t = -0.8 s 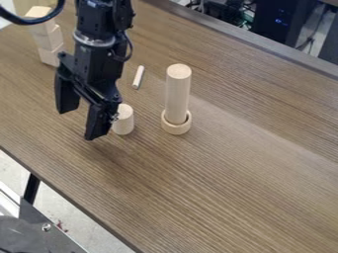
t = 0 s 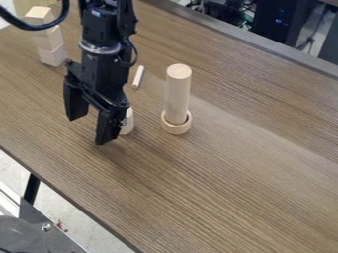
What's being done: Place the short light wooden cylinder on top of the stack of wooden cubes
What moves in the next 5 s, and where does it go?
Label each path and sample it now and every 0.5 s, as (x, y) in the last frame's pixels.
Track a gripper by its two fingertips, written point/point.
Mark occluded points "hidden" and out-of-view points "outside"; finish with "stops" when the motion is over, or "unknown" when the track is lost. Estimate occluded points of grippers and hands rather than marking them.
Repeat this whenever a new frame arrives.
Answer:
short light wooden cylinder: (122, 119) (124, 120) (126, 121) (127, 122) (121, 85) (109, 38) (92, 10) hidden hidden hidden (34, 2)
black robot gripper: (79, 117)/(105, 143) (91, 118)/(114, 140) (104, 119)/(124, 137) (116, 120)/(134, 135) (111, 85)/(129, 96) (100, 39)/(118, 48) (82, 10)/(100, 15) outside outside outside (23, 0)/(42, 4)

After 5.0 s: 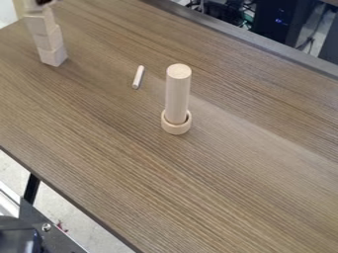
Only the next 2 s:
black robot gripper: (23, 0)/(42, 4) (22, 1)/(45, 7) (22, 2)/(48, 9) (20, 3)/(51, 11) outside

